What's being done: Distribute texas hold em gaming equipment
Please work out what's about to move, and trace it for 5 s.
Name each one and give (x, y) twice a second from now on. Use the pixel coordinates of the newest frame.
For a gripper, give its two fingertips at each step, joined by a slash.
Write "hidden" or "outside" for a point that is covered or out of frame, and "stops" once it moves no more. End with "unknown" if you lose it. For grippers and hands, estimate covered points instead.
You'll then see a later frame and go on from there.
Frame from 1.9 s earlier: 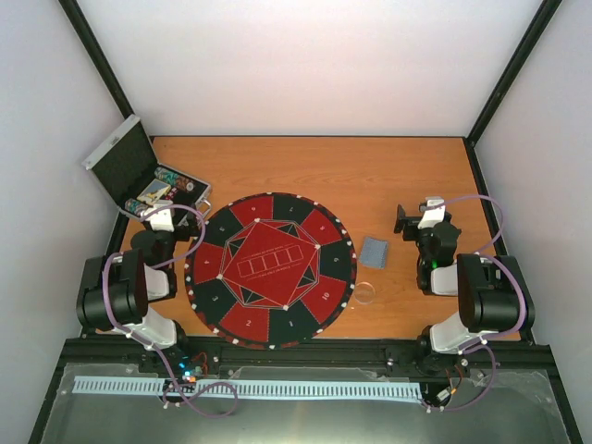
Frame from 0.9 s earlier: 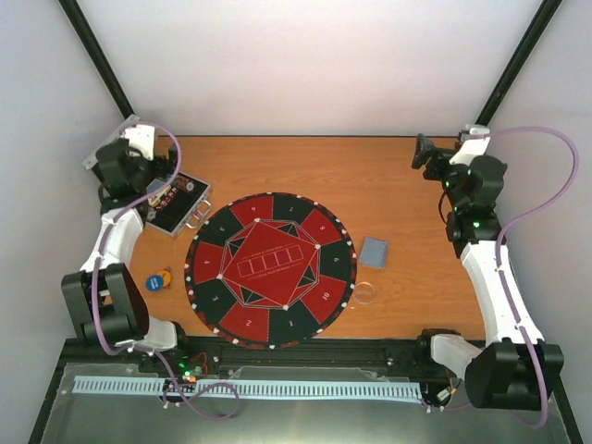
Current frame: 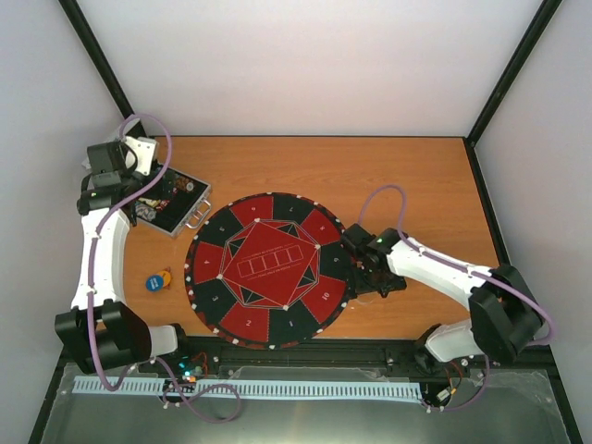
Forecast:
clear round dealer button: (364, 292) (364, 292) (364, 292) (364, 292) (362, 290) (338, 272) (330, 292) (330, 300) stops
robot's left gripper: (145, 164)/(180, 172) (148, 170)/(183, 177) (149, 171)/(183, 178) (150, 173)/(184, 179) (150, 172)/(184, 179) (152, 174)/(185, 180) (154, 176)/(186, 182) (154, 176)/(187, 183) (155, 201)/(186, 211) (158, 258)/(187, 267) (156, 264)/(186, 272)
robot's right gripper: (355, 293)/(390, 287) (351, 295)/(376, 291) (352, 295)/(377, 291) (352, 296)/(373, 293) (354, 294)/(374, 291) (325, 269)/(344, 264) (317, 302)/(334, 292) (313, 301)/(341, 282) (311, 258)/(342, 243) (325, 249)/(356, 238) (327, 248)/(357, 238)

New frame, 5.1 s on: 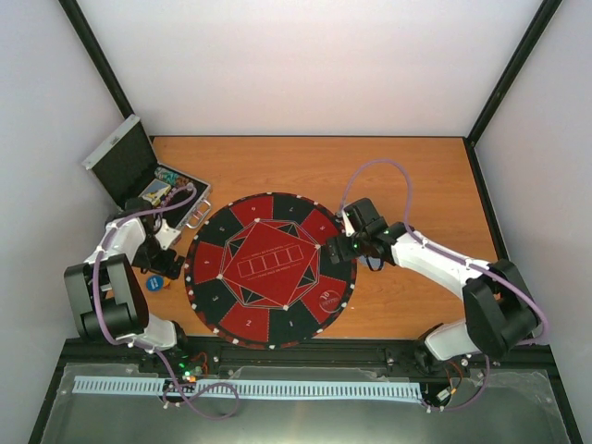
robot's left gripper: (155, 263)/(185, 272) (154, 272)/(183, 279) (162, 270)/(184, 275) (154, 259)/(183, 267) (156, 273)/(178, 277) (160, 274)/(176, 277) (149, 263)/(173, 269) (123, 286)/(156, 289) (137, 280)/(164, 284) (150, 282)/(170, 288) (153, 284)/(170, 288)
robot's right gripper: (328, 249)/(358, 239) (331, 251)/(361, 241) (332, 250)/(362, 241) (332, 249)/(362, 241) (332, 249)/(362, 241) (333, 249)/(363, 242) (334, 250)/(363, 242) (335, 248)/(365, 241) (325, 215)/(356, 207) (307, 214)/(339, 204) (309, 215)/(341, 204)

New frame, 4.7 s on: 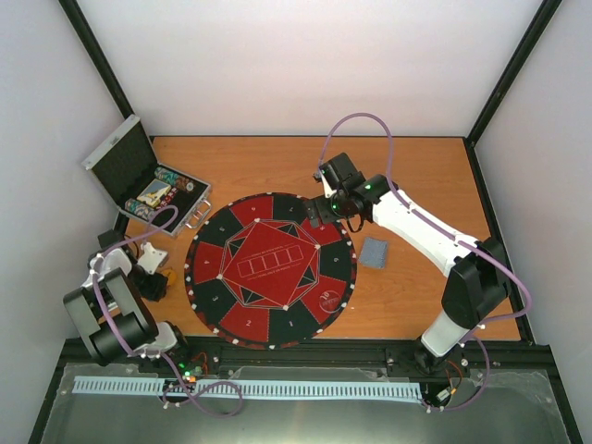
robot's left gripper: (151, 283)/(170, 288) (154, 284)/(169, 288) (153, 285)/(168, 289) (157, 286)/(171, 290) (167, 250)/(180, 257) (215, 205)/(224, 217) (223, 203)/(231, 214) (225, 202)/(232, 213) (224, 199)/(238, 213) (229, 197)/(243, 207) (234, 197)/(244, 205)
robot's right gripper: (308, 215)/(340, 205) (310, 216)/(342, 205) (311, 218)/(342, 206) (310, 218)/(341, 206) (292, 219)/(321, 208) (248, 207)/(268, 205) (230, 197)/(241, 203) (215, 201)/(224, 206) (258, 197)/(270, 201) (299, 195)/(314, 198) (301, 200)/(317, 202)

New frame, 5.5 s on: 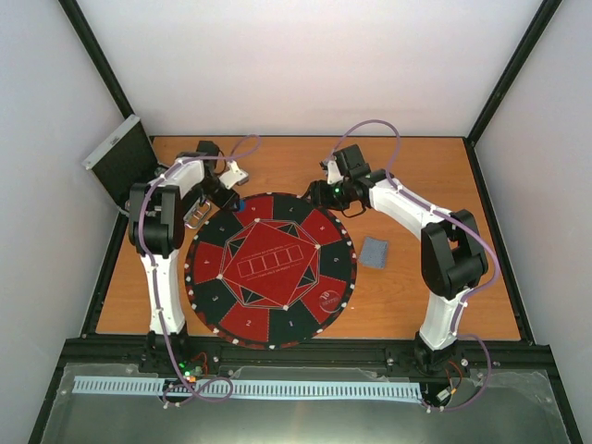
blue small blind button: (238, 204) (247, 206) (248, 207) (254, 210) stops
robot's left gripper: (239, 201)/(246, 207) (250, 210)/(256, 218) (245, 195)/(251, 199) (253, 208)/(258, 212) (232, 185)/(242, 193) (173, 261)/(196, 272) (165, 261)/(187, 270) (167, 269)/(190, 277) (172, 273)/(187, 279) (170, 258)/(185, 263) (214, 257)/(225, 266)
robot's right gripper: (303, 201)/(319, 203) (304, 202)/(319, 204) (302, 204)/(316, 207) (302, 208)/(317, 211) (306, 207)/(324, 208) (317, 206)/(338, 202) (322, 209)/(343, 204) stops

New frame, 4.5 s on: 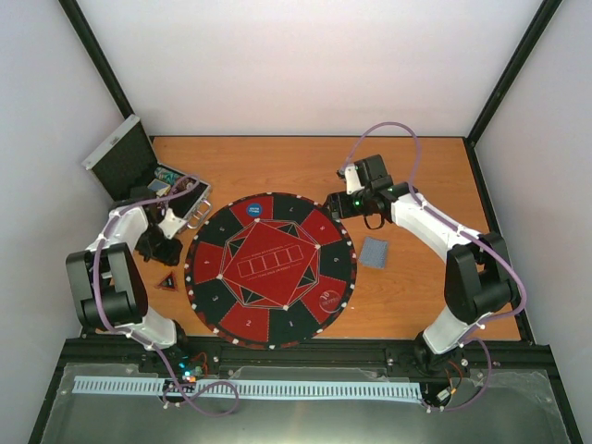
robot's left gripper: (171, 254)/(186, 259) (214, 257)/(225, 266) (209, 258)/(220, 268) (203, 254)/(217, 265) (196, 253)/(210, 263) (185, 242)/(204, 254) (153, 252)/(181, 259) (142, 197)/(172, 202) (143, 196)/(163, 199) (146, 195)/(160, 199) (145, 202)/(159, 206)
robot's right gripper: (325, 208)/(346, 204) (325, 206)/(346, 202) (326, 206)/(348, 202) (325, 205)/(347, 202) (326, 205)/(348, 202) (326, 204)/(350, 200) (330, 201)/(360, 194) (338, 194)/(369, 188) (336, 170)/(369, 166) (336, 174)/(368, 167) (335, 176)/(366, 168)

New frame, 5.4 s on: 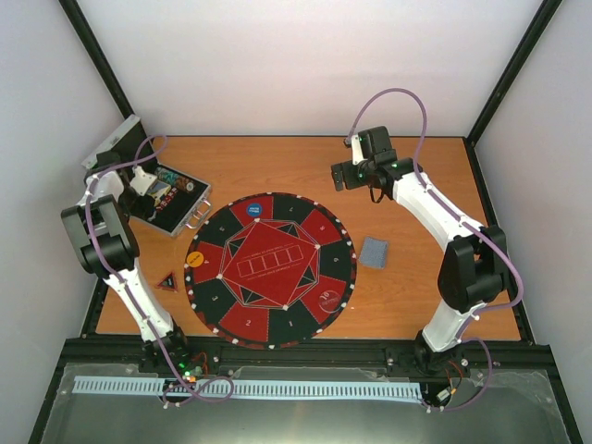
small stack of poker chips: (148, 213) hidden (149, 213) hidden hidden hidden hidden hidden (230, 163) (240, 168) (242, 167)
robot's left gripper: (145, 205)/(159, 209) (151, 210)/(164, 214) (144, 208)/(158, 213) (148, 206)/(161, 210) (150, 206)/(164, 211) (151, 204)/(162, 208) (150, 197)/(162, 201) (160, 171)/(171, 174) (232, 152)/(239, 156) (242, 167)/(246, 162) (247, 167)/(250, 162)
robot's right gripper: (333, 175)/(365, 167) (333, 175)/(364, 166) (333, 176)/(365, 167) (333, 175)/(364, 167) (333, 176)/(364, 168) (333, 177)/(364, 169) (333, 178)/(365, 170) (330, 169)/(361, 160) (277, 190)/(300, 161) (250, 193)/(259, 162) (237, 183)/(244, 154)

